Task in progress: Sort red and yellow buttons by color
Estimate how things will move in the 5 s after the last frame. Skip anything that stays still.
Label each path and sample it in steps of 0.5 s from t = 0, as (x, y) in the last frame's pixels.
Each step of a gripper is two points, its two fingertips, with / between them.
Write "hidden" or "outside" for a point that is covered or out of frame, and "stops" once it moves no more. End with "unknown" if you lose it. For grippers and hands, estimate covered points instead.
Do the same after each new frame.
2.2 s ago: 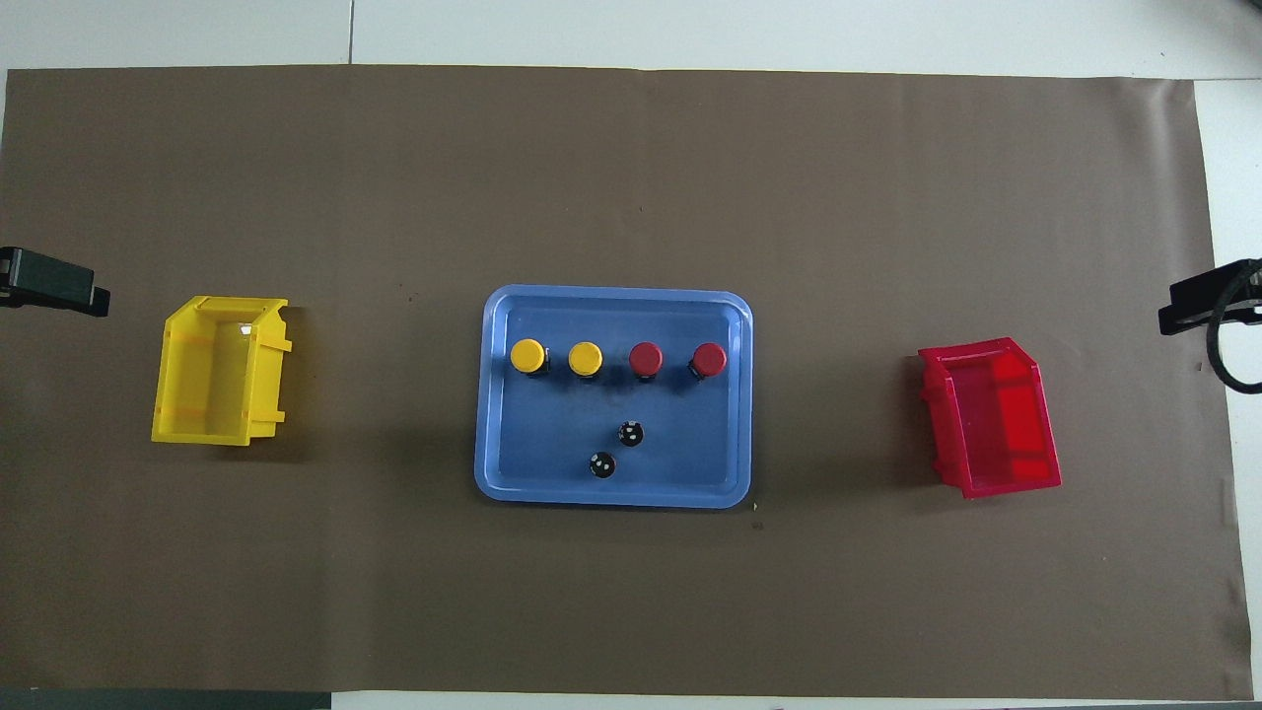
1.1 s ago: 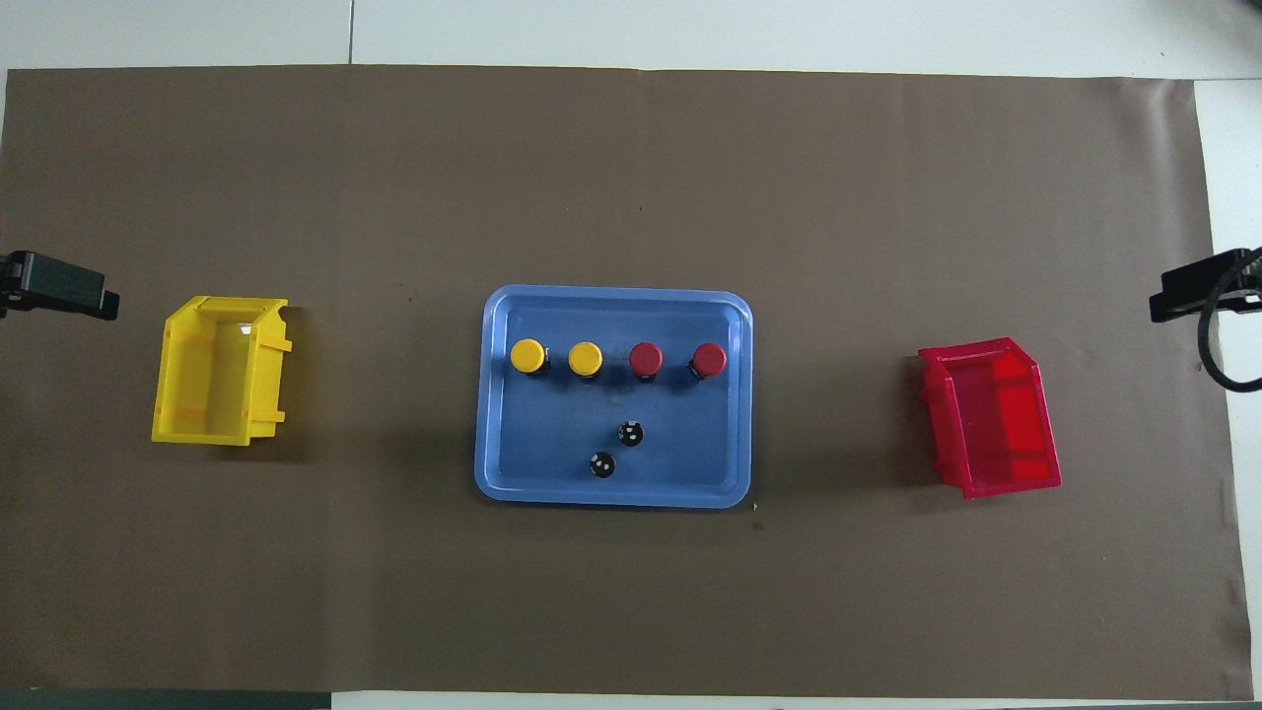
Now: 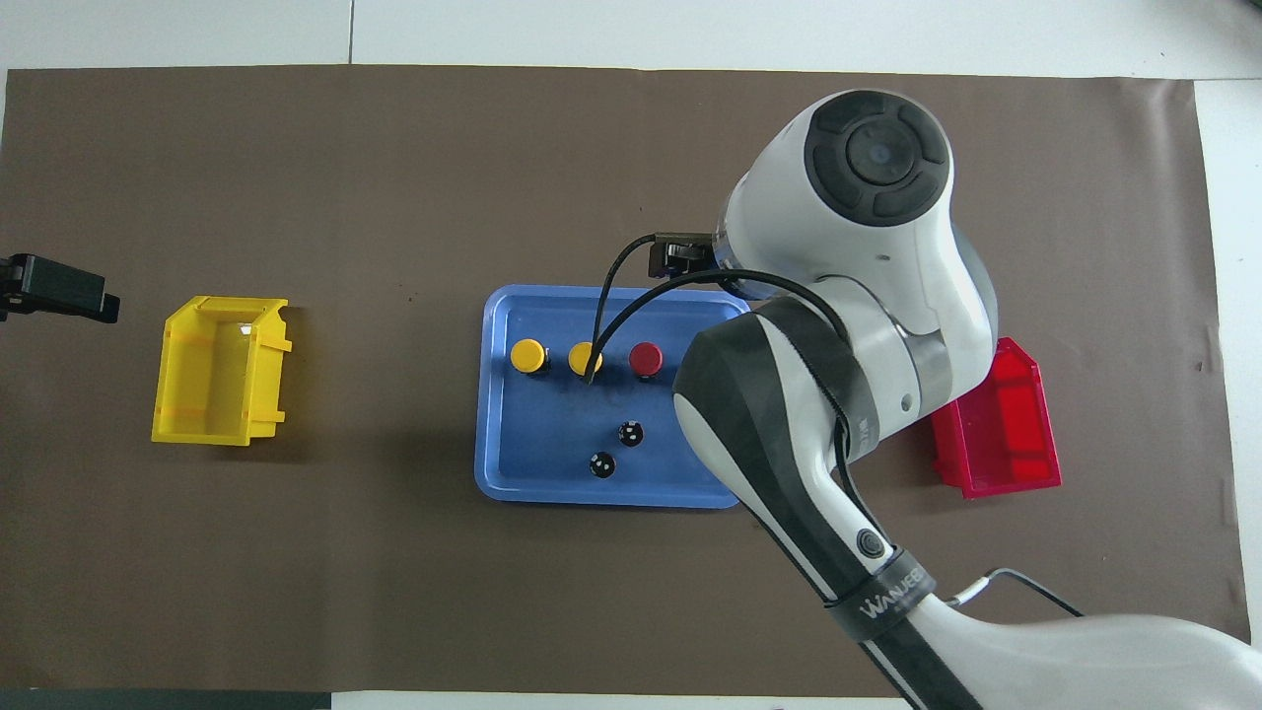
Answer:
red button: hidden (708, 361) (708, 361) (708, 361) (708, 361) (708, 361) hidden (927, 342) (1025, 398) (1006, 428) (996, 443)
robot's left gripper: (104, 308)/outside (123, 312)/(21, 312) (303, 308)/(207, 317) (442, 324)/(357, 338) (502, 336)/(423, 352) (517, 338)/(441, 354) (526, 337)/(451, 353) (545, 352)/(471, 367) (544, 353)/(472, 368) (544, 354)/(490, 366) (551, 347)/(497, 360)
robot's right gripper: (766, 280)/(680, 273) (764, 350)/(687, 345) (745, 346)/(687, 342) (736, 351)/(684, 348) (737, 357)/(688, 355) (728, 359)/(691, 358) (736, 353)/(704, 354) (972, 316)/(935, 320) (1057, 390)/(1024, 394) (1033, 416)/(1002, 419) (1014, 437)/(984, 440)

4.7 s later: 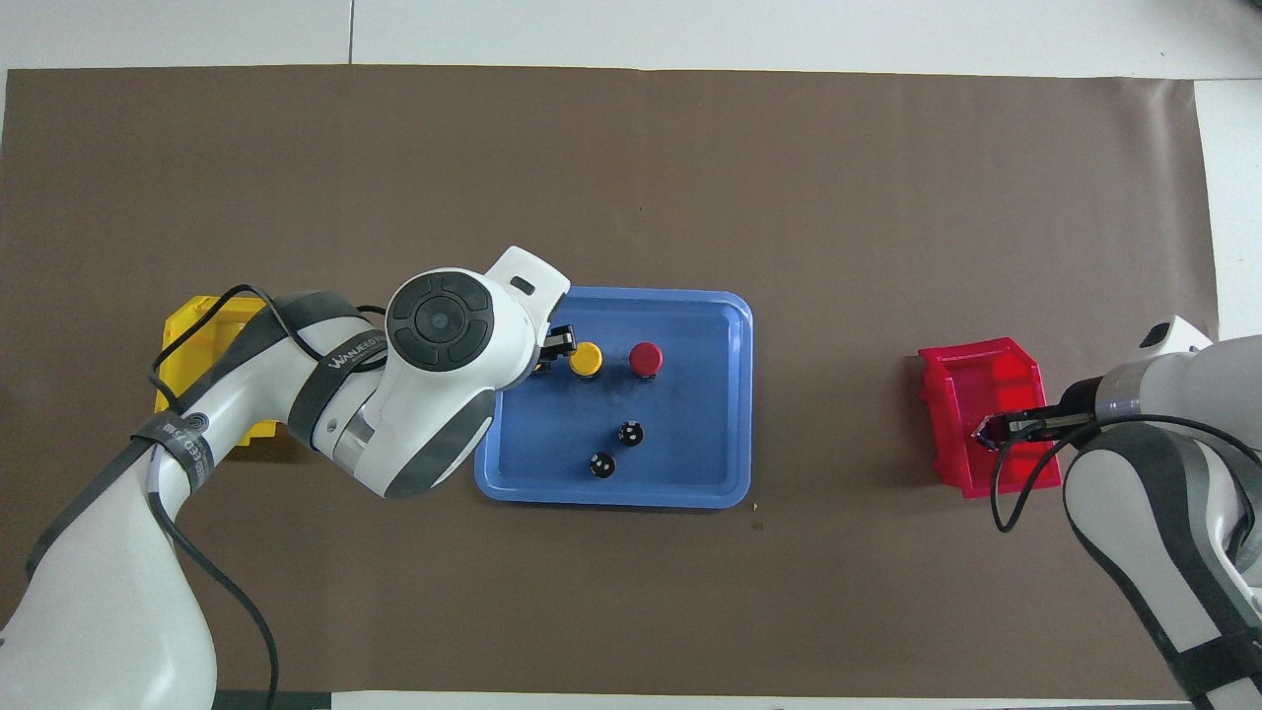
yellow button: hidden hidden hidden (454, 345) (319, 331) (212, 350) (188, 377) (208, 389) stops
robot's left gripper: (546, 349)/(492, 361) (551, 347)/(499, 359) (541, 348)/(510, 355) (508, 336)/(474, 344) (332, 314)/(293, 317) (171, 336)/(131, 336) (183, 366)/(146, 368) (210, 379)/(176, 381) (222, 389)/(188, 392) (224, 389)/(191, 391) (220, 388)/(179, 392)
robot's right gripper: (1024, 425)/(993, 428) (1011, 440)/(981, 443) (1016, 445)/(973, 449) (1026, 432)/(982, 440) (987, 364)/(935, 371) (736, 296)/(669, 299) (681, 313)/(624, 317) (671, 343)/(617, 349) (671, 351)/(623, 356) (663, 352)/(632, 355) (717, 322)/(683, 326)

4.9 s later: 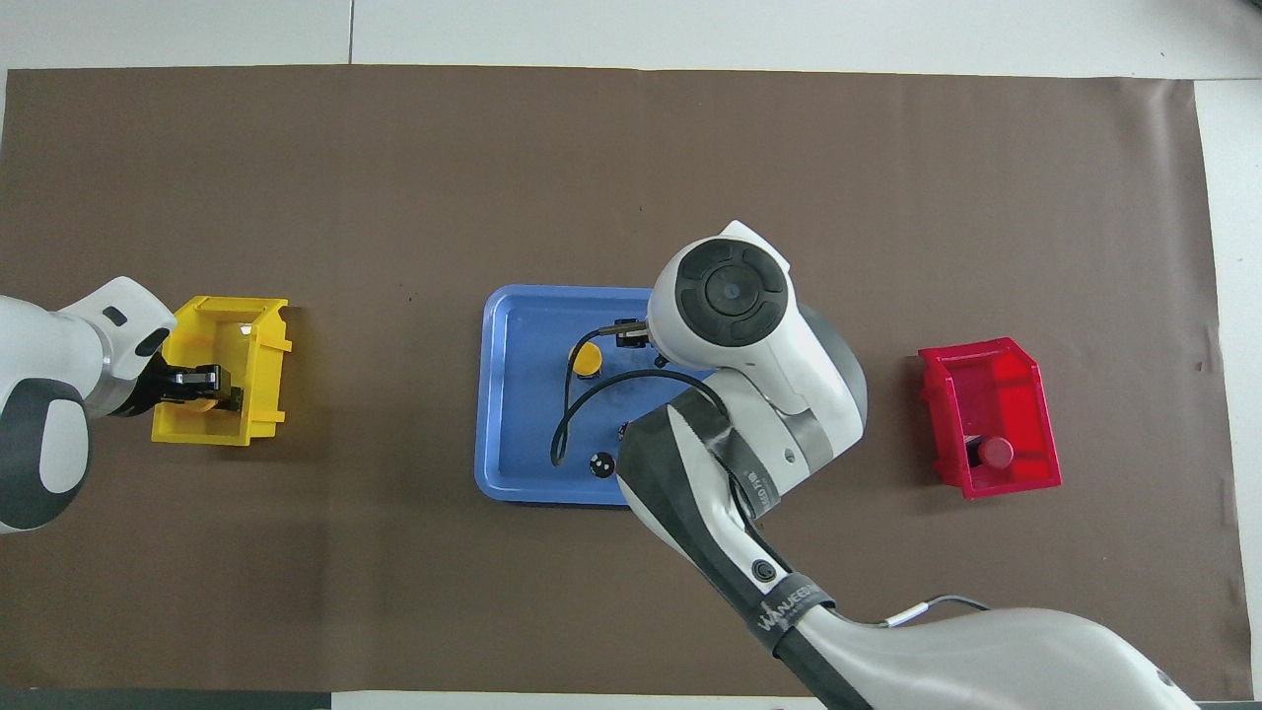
yellow button: (586, 359) (586, 359) (586, 359) (586, 359) (586, 359) (586, 359) hidden hidden hidden hidden (369, 282)
red button: hidden (898, 325) (1028, 368) (1013, 382) (999, 395) (990, 400) stops
robot's left gripper: (220, 389)/(180, 392) (209, 379)/(155, 385) (321, 347)/(237, 364) (536, 344)/(458, 365) (592, 343)/(516, 356) (610, 346)/(537, 357) (619, 354)/(549, 364) (619, 355)/(556, 364) (606, 354)/(571, 359) (577, 328)/(545, 334) (392, 271)/(354, 278)
robot's right gripper: (689, 335)/(656, 338) (922, 307)/(884, 314) (1049, 349)/(1014, 356) (1022, 369)/(990, 376) (1014, 378)/(983, 385) (1006, 388)/(975, 395) (1002, 390)/(968, 398) (1013, 382)/(966, 394) (1069, 350)/(1001, 368) (1218, 329)/(1116, 350) outside/(1164, 296)

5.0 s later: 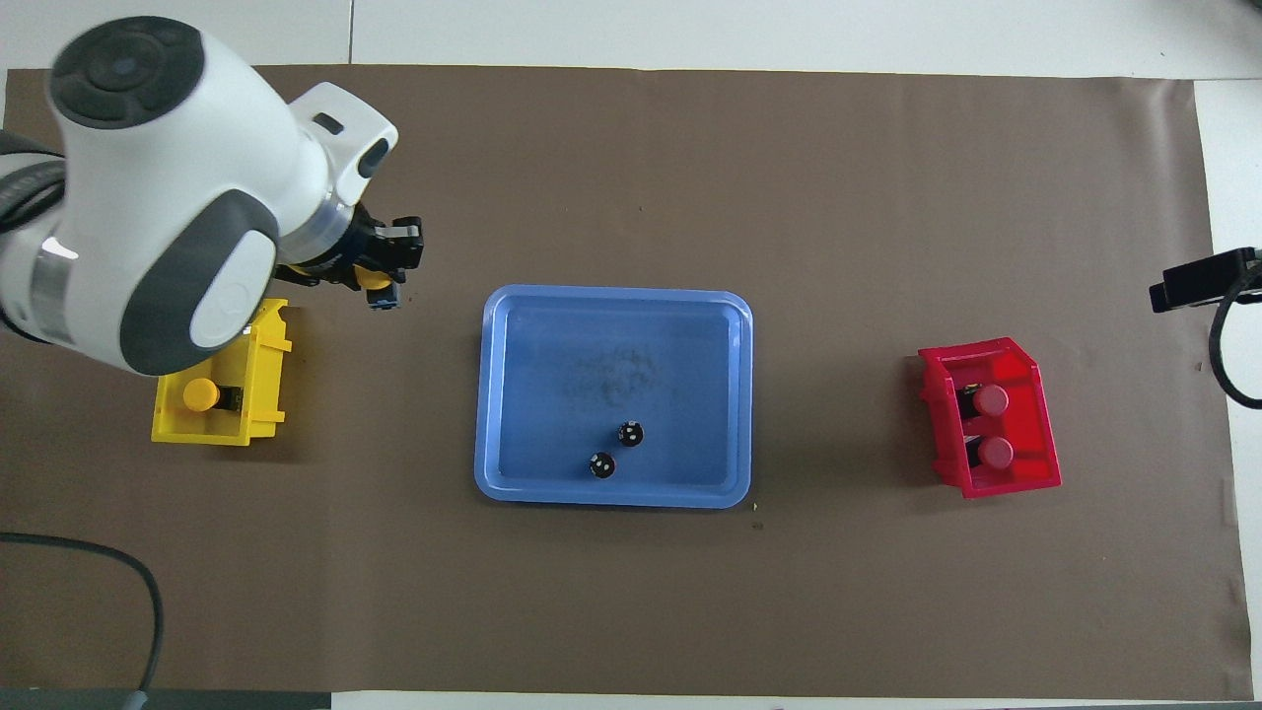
yellow button: (375, 282) (228, 291) (193, 308) (208, 323) (209, 331) (211, 339) (215, 343) stops
robot's left gripper: (405, 273)/(367, 280) (200, 280)/(161, 283) (207, 298)/(173, 301) (216, 313)/(182, 316) (224, 319)/(192, 322) (219, 330)/(188, 333) (223, 334)/(192, 337) (228, 336)/(197, 338) stops

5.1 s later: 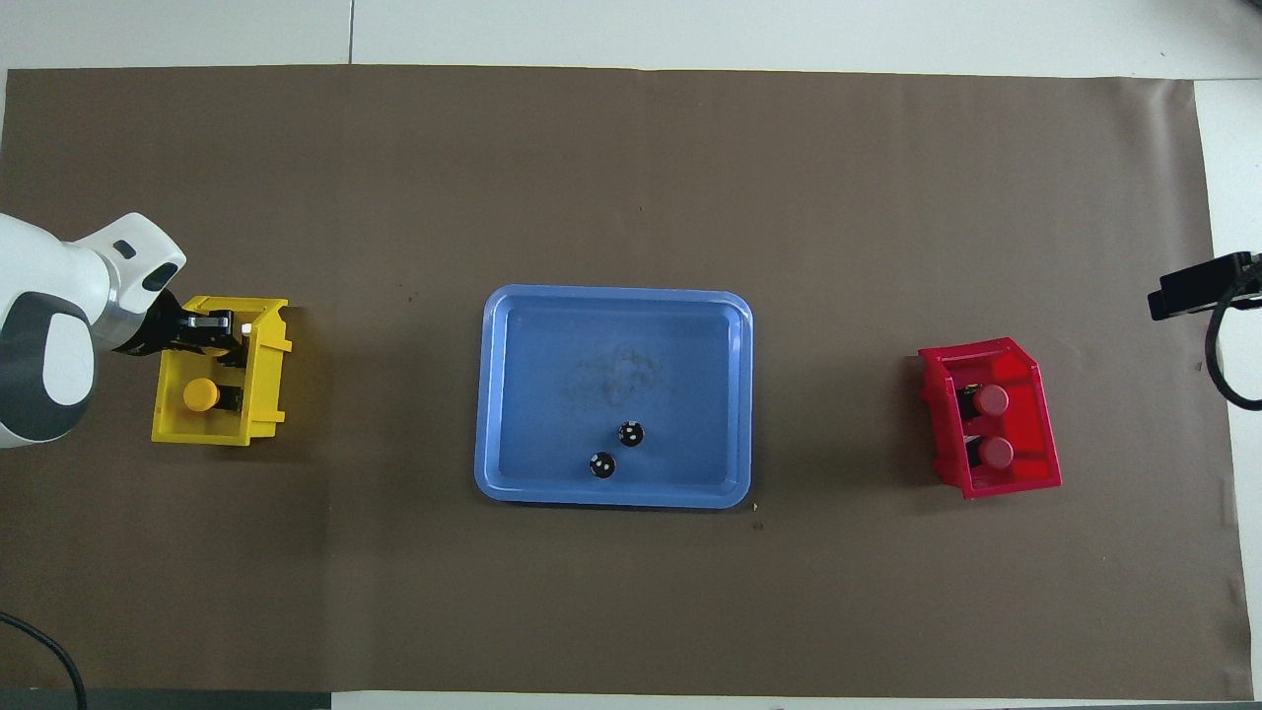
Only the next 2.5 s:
robot's left gripper: (234, 341)/(203, 343) (237, 340)/(200, 343) (235, 335)/(196, 338) (220, 324)/(175, 328) (175, 296)/(96, 302) (122, 299)/(26, 305)

